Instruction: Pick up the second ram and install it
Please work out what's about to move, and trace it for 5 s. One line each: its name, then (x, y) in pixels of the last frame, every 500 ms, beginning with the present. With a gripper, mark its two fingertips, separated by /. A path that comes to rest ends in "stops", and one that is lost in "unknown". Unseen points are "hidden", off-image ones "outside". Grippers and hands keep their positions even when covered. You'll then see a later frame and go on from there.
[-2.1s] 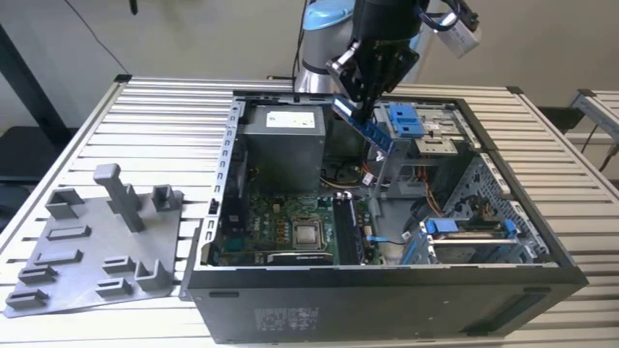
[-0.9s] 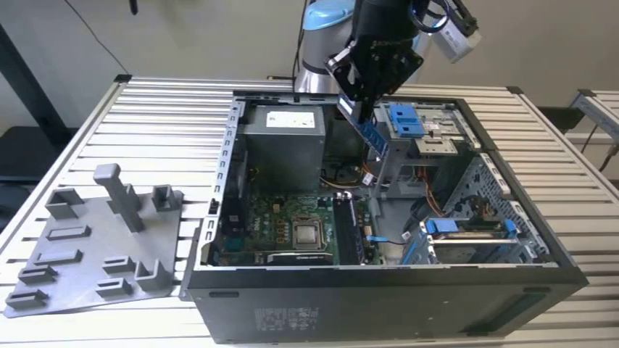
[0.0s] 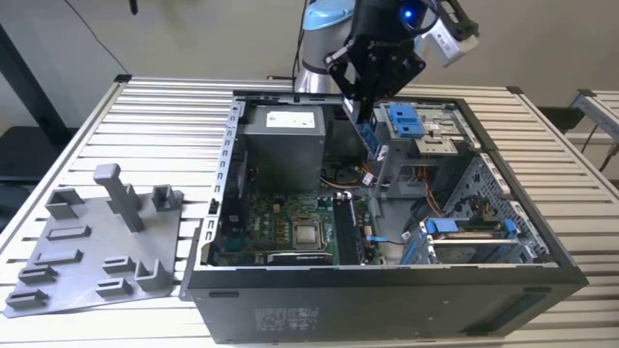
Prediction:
blue RAM stick: (363, 128) (363, 128) (363, 129) (363, 129) (363, 130) (363, 130) (363, 130) (364, 133) (365, 136) (368, 141) (369, 145)
gripper: (362, 118)/(359, 119) (362, 119)/(359, 119) (363, 119)/(360, 119) (363, 119)/(360, 119) (363, 119)/(360, 119) (363, 119)/(360, 119) (364, 121)/(361, 121) (366, 123)/(363, 122) (369, 125)/(366, 125) (370, 129)/(367, 128) (371, 132)/(368, 132)

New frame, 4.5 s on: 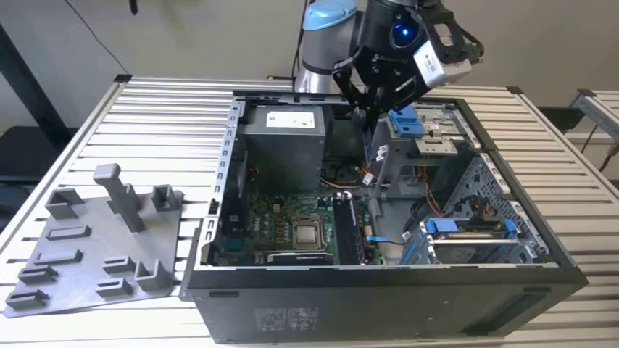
blue RAM stick: (368, 141) (369, 145) (369, 150) (369, 155) (371, 160) (372, 166) (372, 172) (371, 176) (371, 177) stops
gripper: (370, 129)/(367, 128) (371, 132)/(368, 132) (371, 136)/(368, 136) (371, 140)/(368, 140) (372, 145)/(369, 145) (373, 152)/(370, 152) (373, 157)/(370, 157) (373, 160)/(370, 160) (373, 160)/(370, 160) (372, 162)/(369, 162) (370, 164)/(367, 164)

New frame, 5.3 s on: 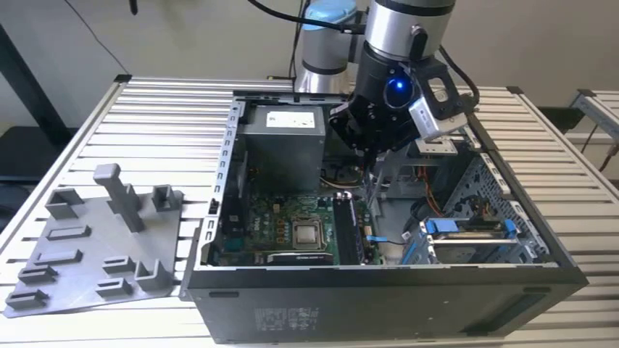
blue RAM stick: (368, 182) (364, 186) (361, 191) (358, 195) (356, 199) (356, 202) (355, 204) (354, 208) (353, 212) (351, 216) (351, 219)
gripper: (367, 166)/(365, 166) (364, 168)/(361, 168) (360, 172)/(357, 172) (358, 176)/(355, 176) (358, 177)/(355, 177) (357, 179)/(354, 179) (356, 183)/(353, 183) (354, 187)/(351, 187) (352, 191)/(350, 191) (351, 195)/(348, 195) (350, 199)/(347, 199)

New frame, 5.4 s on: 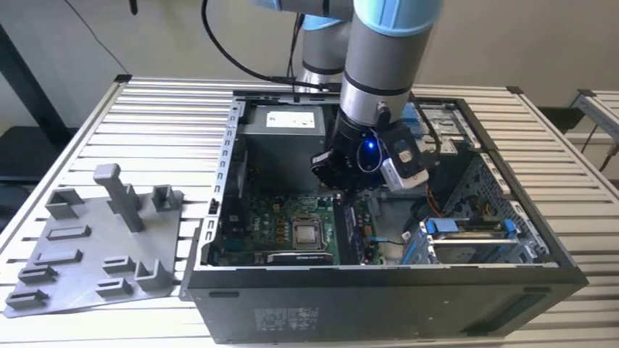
blue RAM stick: (350, 222) (349, 226) (349, 229) (348, 231) stops
gripper: (349, 202)/(346, 202) (348, 208)/(346, 208) (348, 213)/(346, 213) (348, 217)/(346, 216) stops

